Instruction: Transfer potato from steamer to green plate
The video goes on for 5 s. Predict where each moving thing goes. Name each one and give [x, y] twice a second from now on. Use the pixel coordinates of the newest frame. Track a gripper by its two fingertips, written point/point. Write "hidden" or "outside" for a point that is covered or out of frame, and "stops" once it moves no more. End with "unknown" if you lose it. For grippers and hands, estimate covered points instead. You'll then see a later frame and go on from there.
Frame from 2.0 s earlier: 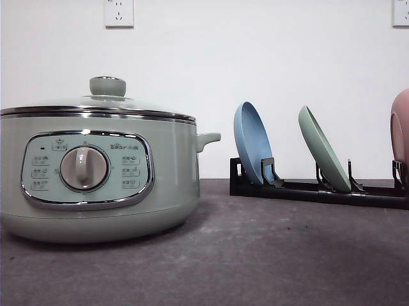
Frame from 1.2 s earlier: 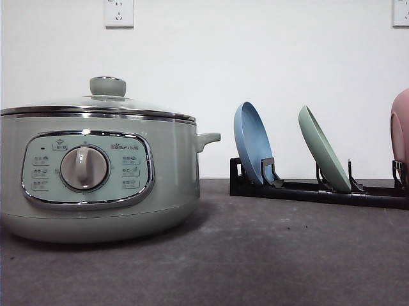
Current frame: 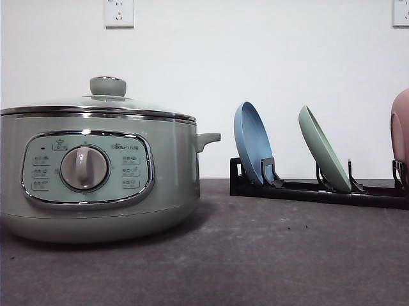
green plate: [325, 149] [325, 149] [325, 149] [325, 149] [325, 149] [325, 149] [325, 150] [323, 68] [340, 37] [332, 66] [321, 167]
robot's right gripper: outside outside outside [297, 50]/[322, 65] [287, 103]/[308, 114] [293, 120]/[298, 121] [294, 118]/[294, 118] [294, 29]/[294, 29] outside [286, 52]/[286, 52] [280, 164]/[280, 164]

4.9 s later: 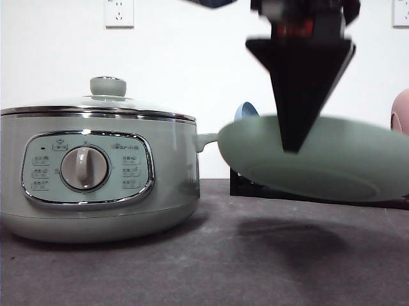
green plate: [321, 158] [324, 222] [324, 243] stops
robot's left gripper: outside outside outside outside outside outside outside [94, 57]/[130, 37] [118, 111]/[152, 102] [126, 118]/[152, 112] [131, 117]/[141, 115]
robot's right gripper: [279, 146]/[279, 146] [288, 240]/[289, 240] outside/[294, 283] [232, 205]/[255, 191] outside/[210, 7] outside outside outside outside outside outside

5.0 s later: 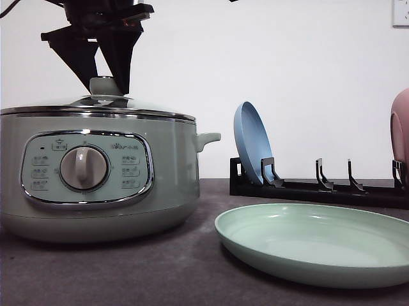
glass steamer lid: [99, 105] [83, 93] [43, 61] [7, 54] [0, 55] stops
orange-brown potato: hidden hidden hidden hidden hidden hidden hidden hidden hidden [116, 106] [169, 21]
robot's left gripper: [133, 116]/[138, 115] [134, 113]/[134, 113] [85, 63]/[85, 63] [10, 56]/[10, 56] outside outside outside outside outside outside [6, 55]/[6, 55]
robot's right gripper: outside outside outside outside outside/[198, 21] [97, 50]/[131, 75] [74, 120]/[111, 130] [72, 153]/[109, 157] [80, 174]/[100, 175] [88, 150]/[101, 152] [142, 16]/[152, 22]

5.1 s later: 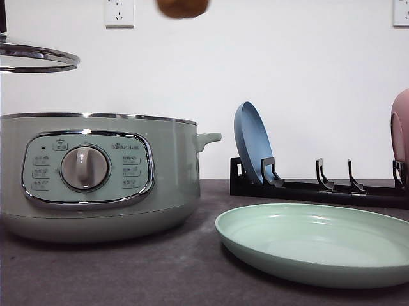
glass steamer lid: [0, 51] [6, 47] [38, 43] [45, 42] [49, 41] [56, 40] [79, 67] [98, 90] [101, 99] [103, 102] [103, 103]
orange-brown potato: [183, 0] [279, 25] [309, 131] [332, 205] [331, 223] [321, 223] stops
robot's left gripper: [9, 55]/[9, 55] [47, 52]/[47, 52] [82, 47]/[82, 47] [86, 46]/[86, 46] [90, 45]/[90, 45] [99, 43]/[99, 43] [122, 71]/[122, 71] [134, 100]/[134, 100] [136, 106]/[136, 106] [139, 112]/[139, 112] [138, 112]/[138, 112]
robot's right gripper: outside/[175, 2] [255, 30]/[264, 36] [282, 131]/[292, 135] [305, 198]/[318, 202] [292, 213]/[332, 223] [275, 155]/[319, 170] [279, 20]/[318, 42] [291, 10]/[331, 32] stops

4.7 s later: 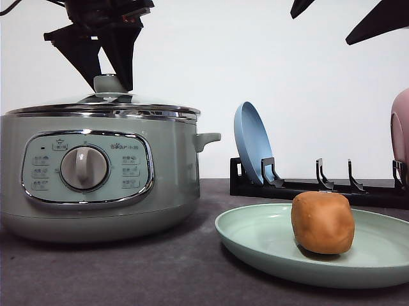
robot's left gripper: [139, 112]/[139, 112] [137, 112]/[137, 112] [135, 113]/[135, 113] [135, 113]/[136, 113] [123, 118]/[144, 114] [119, 93]/[153, 85] [132, 20]/outside [149, 0]/[150, 0] outside outside outside
robot's right gripper: [292, 12]/[332, 34] [292, 12]/[332, 34] [292, 12]/[332, 34] [292, 12]/[332, 34] [292, 12]/[332, 34] [292, 12]/[332, 34] [287, 19]/[325, 50] [315, 48]/[315, 48] stops

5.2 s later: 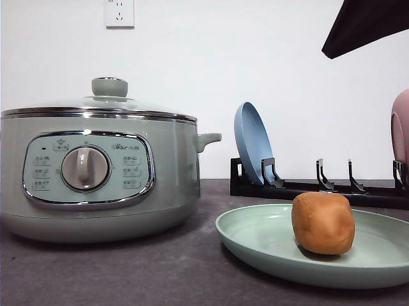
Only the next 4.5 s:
robot's right gripper: [316, 48]/[316, 48] [316, 48]/[316, 48] [316, 48]/[316, 48] [315, 48]/[316, 48] [316, 48]/[316, 48] [316, 48]/[316, 48] outside outside outside outside

